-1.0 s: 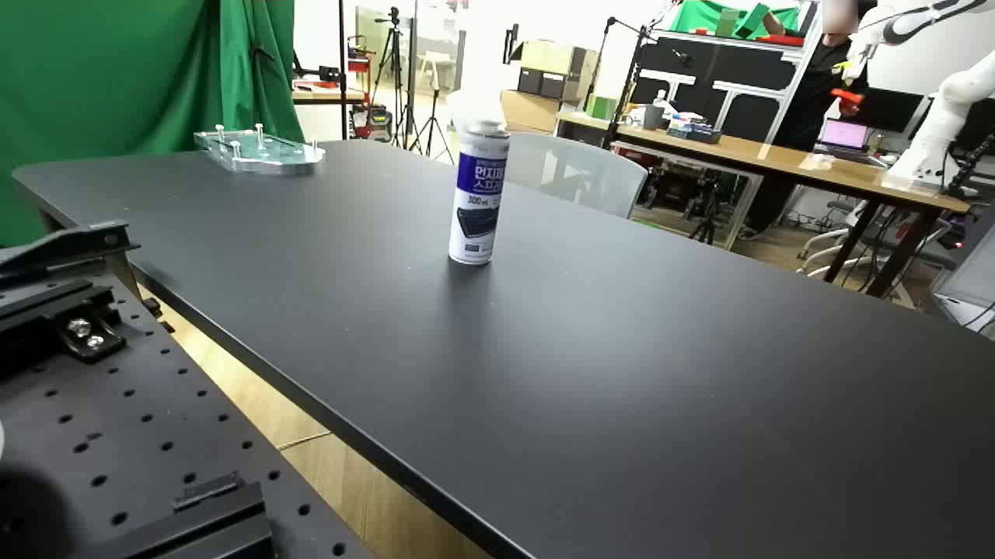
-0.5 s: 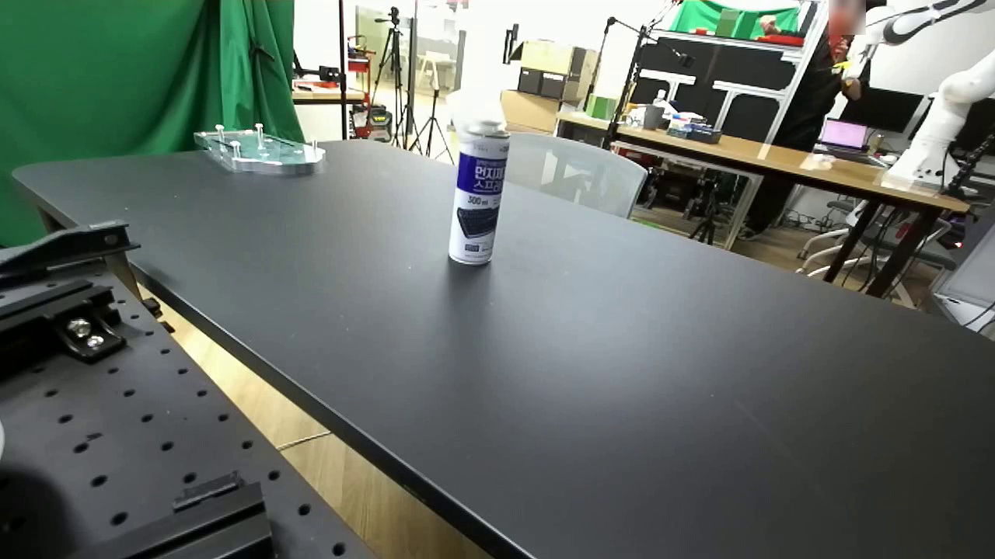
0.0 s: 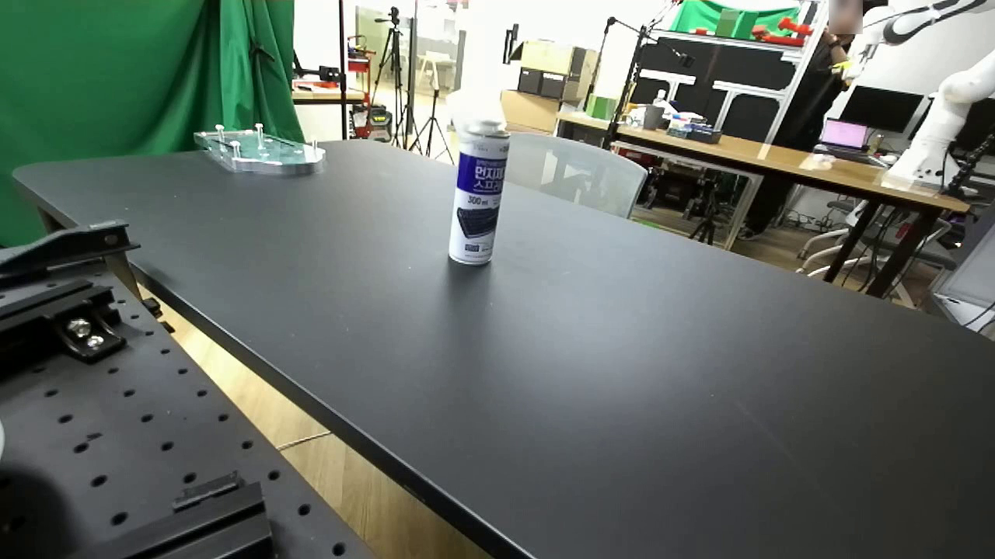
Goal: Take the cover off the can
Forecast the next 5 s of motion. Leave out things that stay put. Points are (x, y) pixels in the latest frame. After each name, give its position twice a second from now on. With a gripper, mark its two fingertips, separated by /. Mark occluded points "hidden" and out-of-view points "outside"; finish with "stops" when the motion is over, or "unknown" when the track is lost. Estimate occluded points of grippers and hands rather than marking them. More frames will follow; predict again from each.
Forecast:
translucent white plastic cap: (477, 110) (477, 110) (477, 110) (477, 110) (477, 110) (477, 110) (477, 110) (477, 110) (477, 109) (473, 93) (473, 45)
gripper: outside outside (539, 19)/(462, 41) (524, 41)/(448, 58) (512, 58)/(437, 73) (513, 70)/(438, 86) (514, 81)/(439, 97) (509, 90)/(436, 105) (500, 103)/(452, 112) (490, 90)/(442, 97) (496, 41)/(446, 49)

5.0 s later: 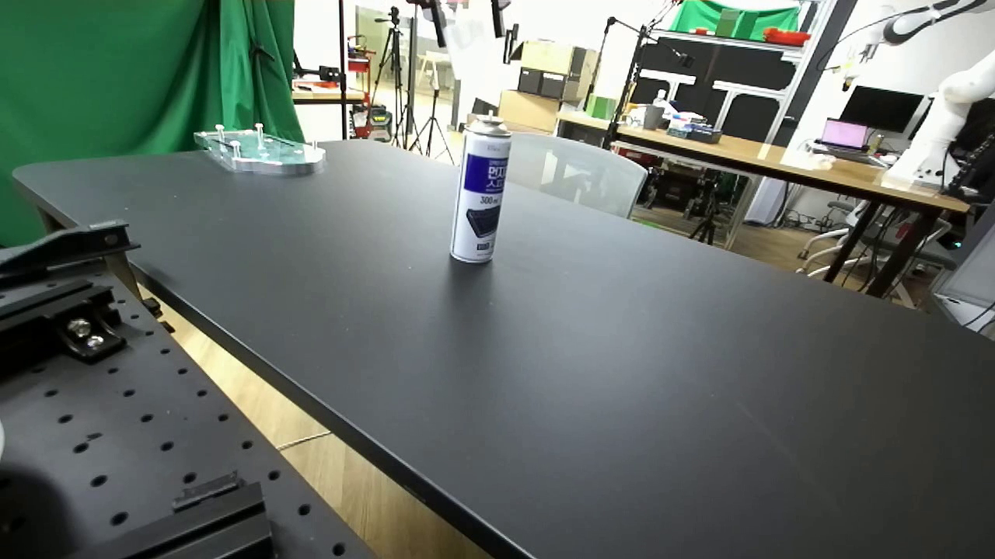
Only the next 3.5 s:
translucent white plastic cap: (473, 45) (513, 39) (529, 107) (547, 170) (581, 227) (601, 294) (618, 322) (620, 323)
gripper: (496, 41)/(446, 49) (542, 27)/(490, 40) (553, 105)/(505, 102) (569, 173)/(525, 159) (606, 231)/(561, 214) (626, 304)/(580, 281) (657, 339)/(595, 302) (678, 264)/(599, 233)

